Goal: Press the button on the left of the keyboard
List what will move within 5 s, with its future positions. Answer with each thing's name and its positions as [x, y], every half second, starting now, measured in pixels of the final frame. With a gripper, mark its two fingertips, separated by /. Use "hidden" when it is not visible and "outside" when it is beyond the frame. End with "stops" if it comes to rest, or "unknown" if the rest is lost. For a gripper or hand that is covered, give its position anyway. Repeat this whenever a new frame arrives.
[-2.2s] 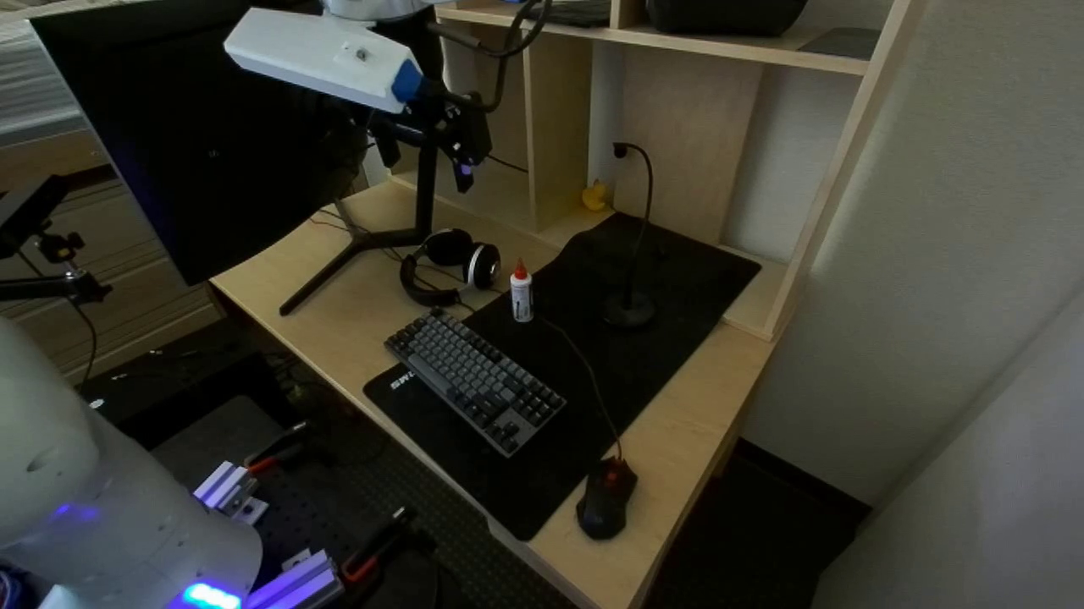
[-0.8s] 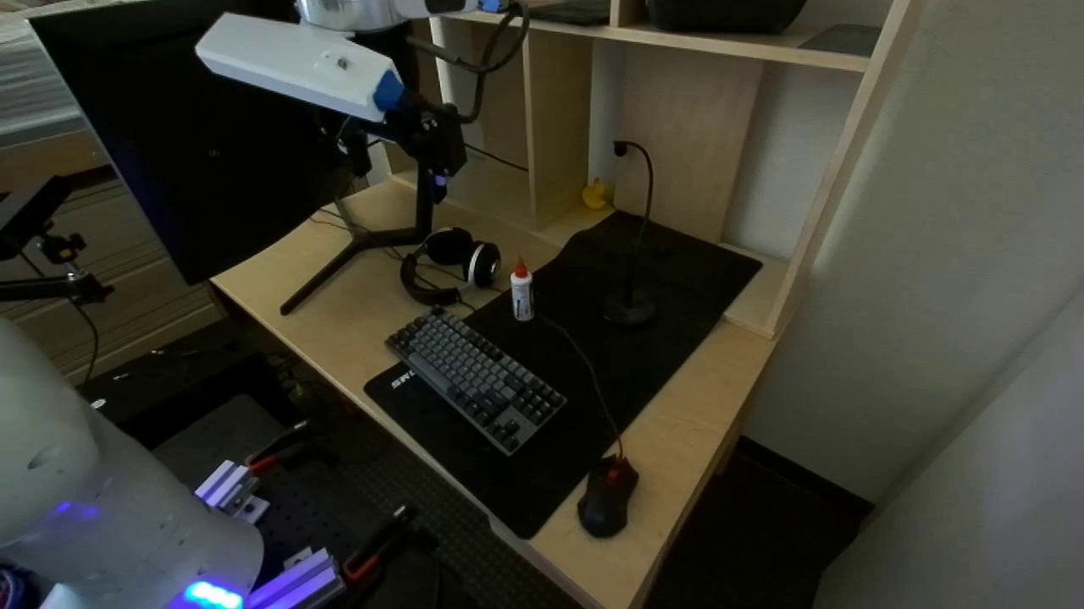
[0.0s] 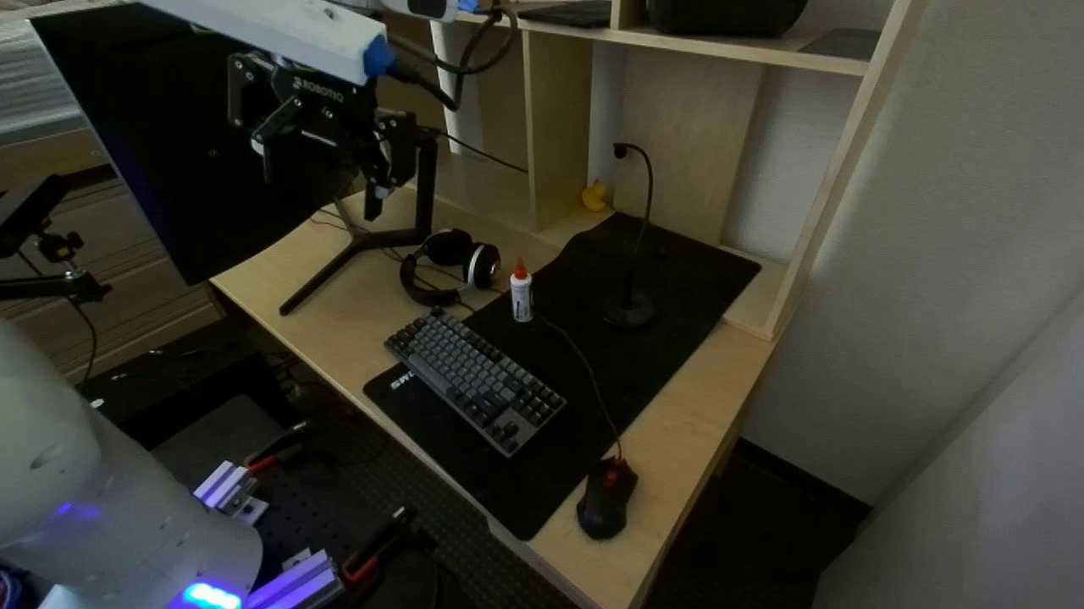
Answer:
gripper: [375, 215]/[285, 185] [380, 218]/[287, 192] [416, 201]/[326, 185] [395, 64]/[303, 52] [381, 195]/[294, 177] [393, 248]/[316, 232] [368, 351]/[295, 341] [370, 350]/[302, 349] [352, 335]/[290, 339] [372, 317]/[317, 331] [374, 315]/[320, 330]

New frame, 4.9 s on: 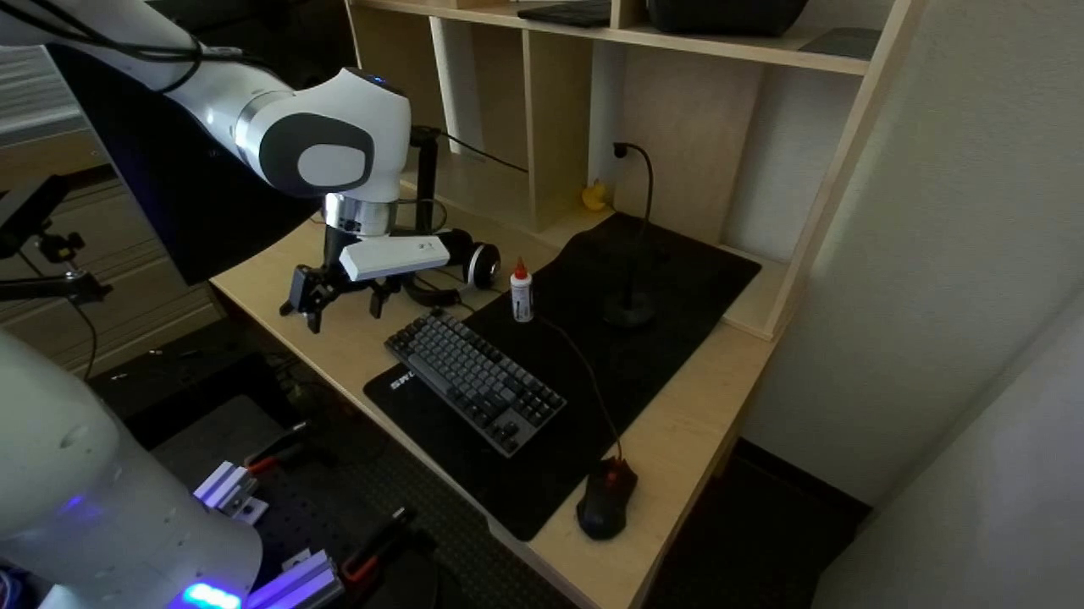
gripper: [374, 315]/[320, 330] [374, 315]/[320, 330] [369, 325]/[321, 344] [376, 320]/[329, 338] [400, 298]/[358, 313] [401, 311]/[359, 324] [394, 314]/[351, 326] [389, 316]/[347, 328] [389, 316]/[347, 328] [389, 316]/[347, 328] [377, 341]/[334, 358]

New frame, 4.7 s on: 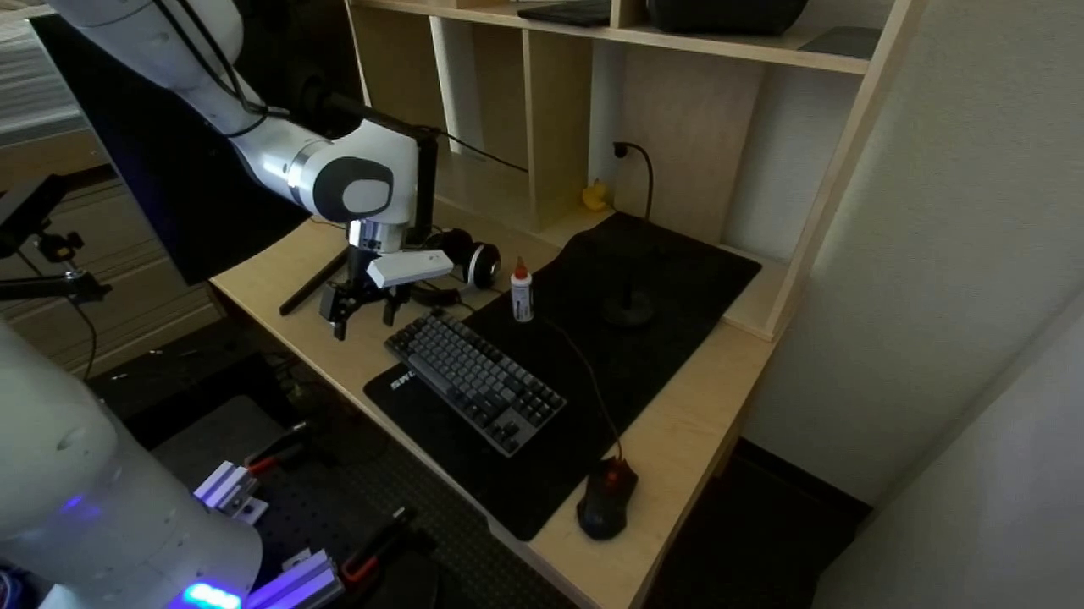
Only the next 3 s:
gripper: [387, 323]/[344, 337] [377, 343]/[333, 359] [382, 333]/[339, 350] [390, 333]/[348, 349] stops

